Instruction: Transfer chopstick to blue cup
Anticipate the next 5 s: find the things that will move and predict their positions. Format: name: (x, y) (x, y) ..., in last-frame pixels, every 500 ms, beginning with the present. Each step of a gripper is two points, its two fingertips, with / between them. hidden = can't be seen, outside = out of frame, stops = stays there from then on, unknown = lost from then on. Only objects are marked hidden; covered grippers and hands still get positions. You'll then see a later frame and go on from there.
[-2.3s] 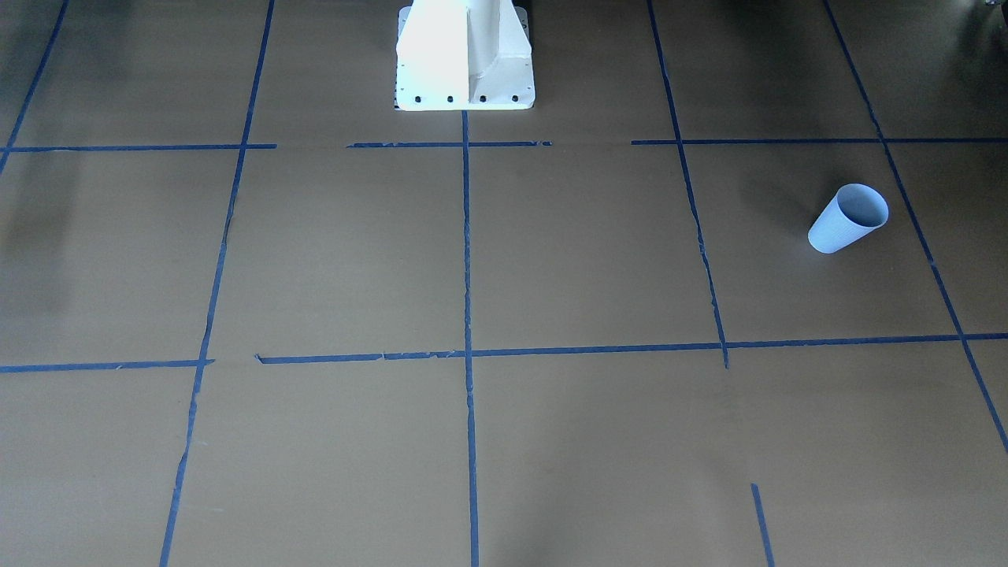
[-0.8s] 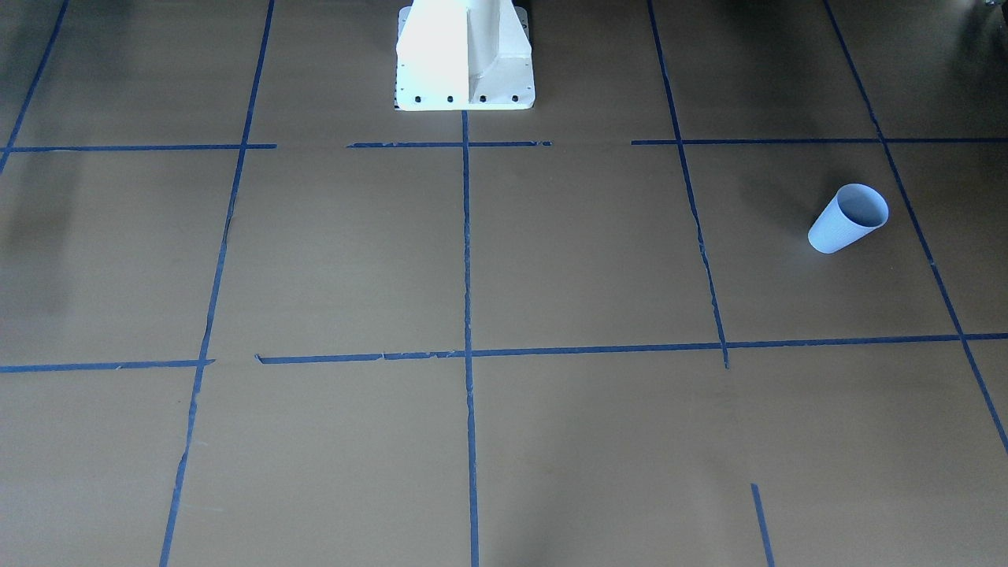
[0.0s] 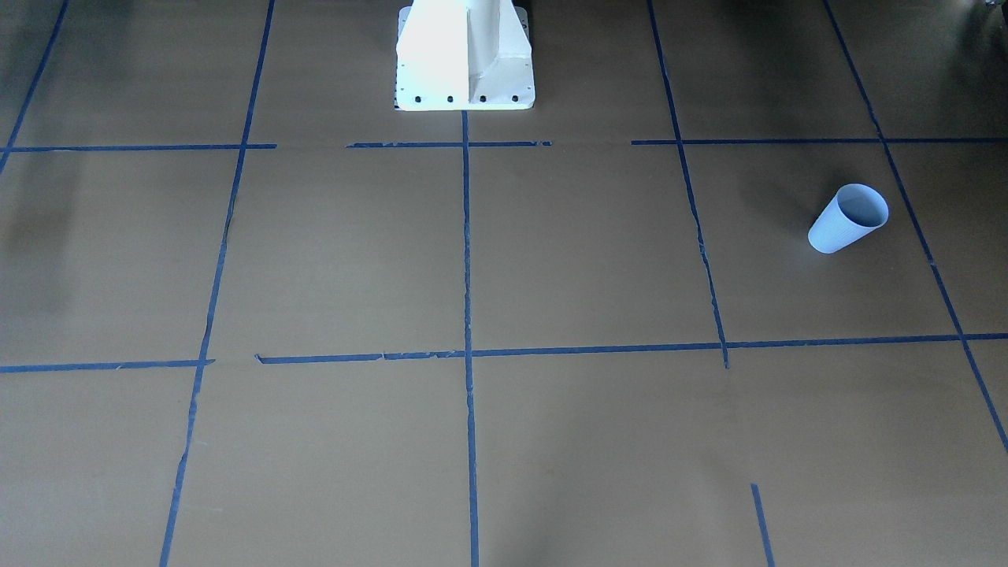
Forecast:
blue cup: (847, 219) (847, 219) (847, 219) (847, 219) (828, 226) (785, 231) (660, 227) (535, 224) (460, 222) stops
robot's left gripper: outside outside/(962, 184) (943, 219)/(890, 209) (908, 226)/(861, 218) (874, 227)/(867, 226) (810, 233)/(807, 233) (599, 214)/(597, 214) (493, 218)/(491, 218) stops

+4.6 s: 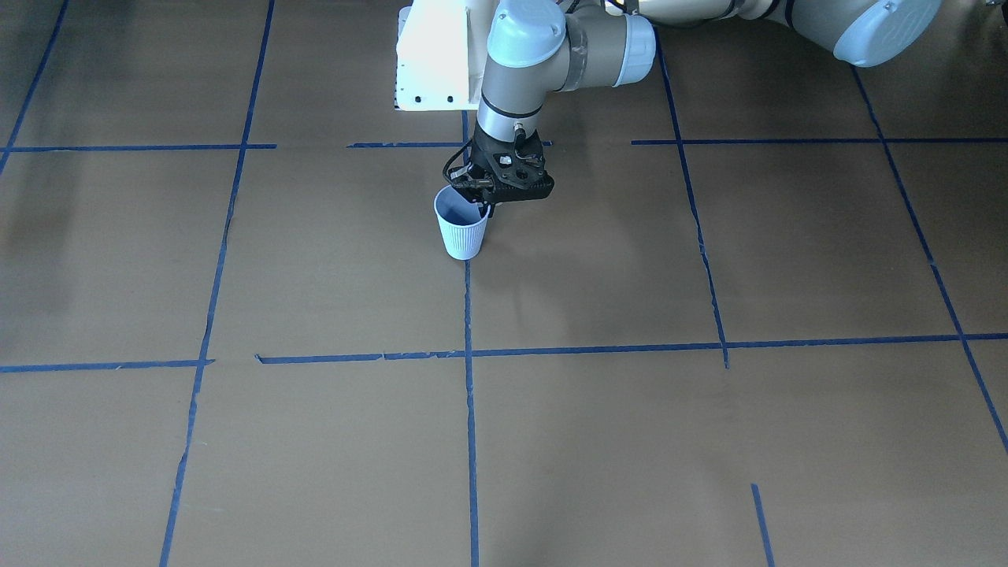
robot's left gripper: (487, 220)/(484, 220) (489, 220)/(484, 221) (506, 215)/(474, 218) (554, 174)/(497, 172) (627, 154)/(568, 153) (659, 156)/(600, 157) stops

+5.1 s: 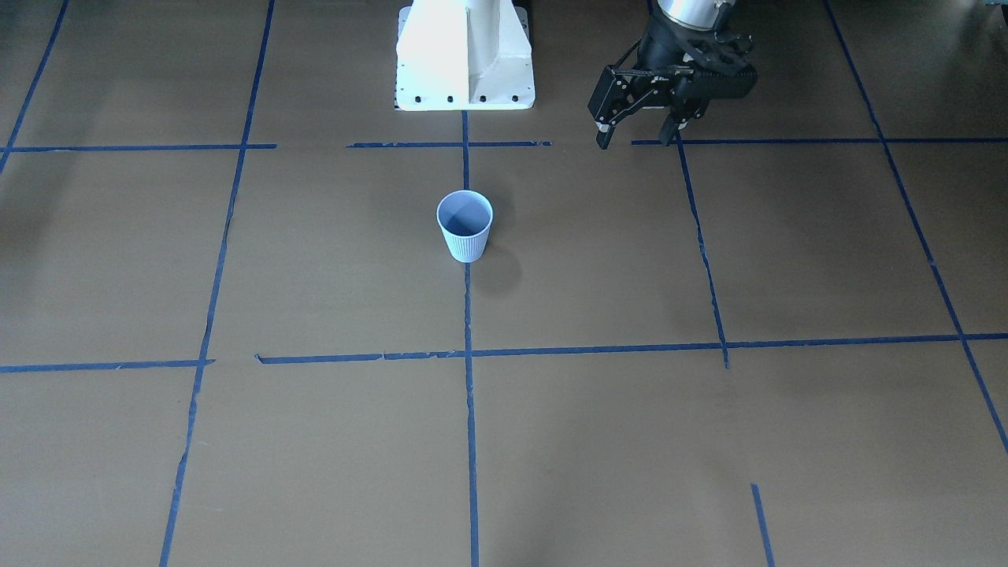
pink chopstick: hidden hidden hidden (96, 183) (165, 182) (276, 181) (386, 180) (438, 194) (436, 219) stops
robot's left gripper: (655, 150)/(598, 153) (651, 154)/(593, 157) (651, 154)/(593, 156) (653, 154)/(595, 156) (658, 157)/(600, 160) (659, 158)/(601, 161) (659, 160)/(601, 163) (658, 160)/(600, 163) (658, 159)/(600, 162) (687, 166)/(627, 166) (818, 171)/(752, 163)
robot's right gripper: outside outside outside outside (203, 113)/(199, 112) (355, 117)/(350, 116) (408, 136)/(403, 135) (442, 167)/(437, 165) (473, 193)/(445, 185) (352, 186)/(311, 171) (156, 202)/(114, 193)

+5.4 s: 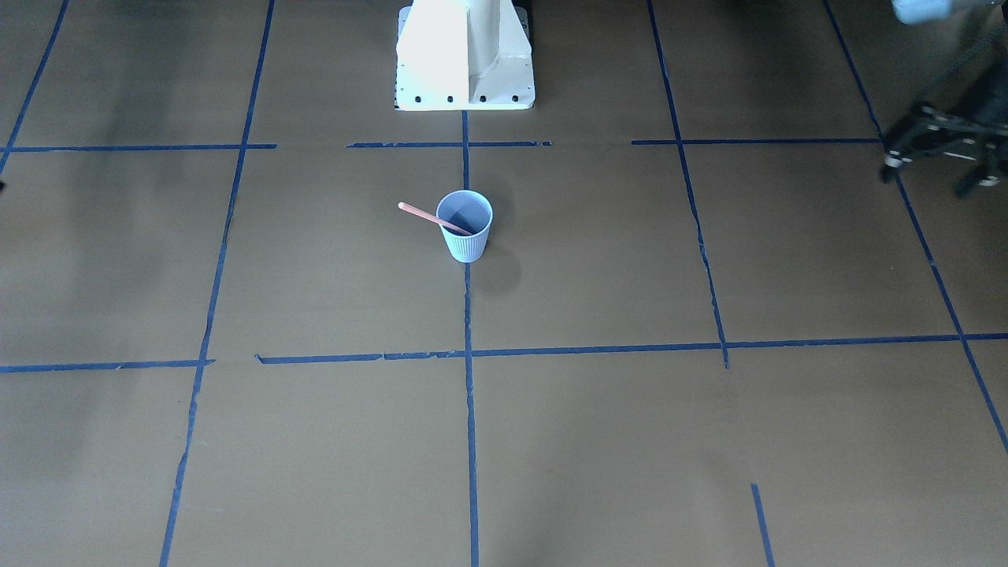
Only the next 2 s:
robot's left gripper: (957, 199)/(886, 184) outside outside outside outside
robot's right gripper: (18, 197)/outside outside outside outside outside

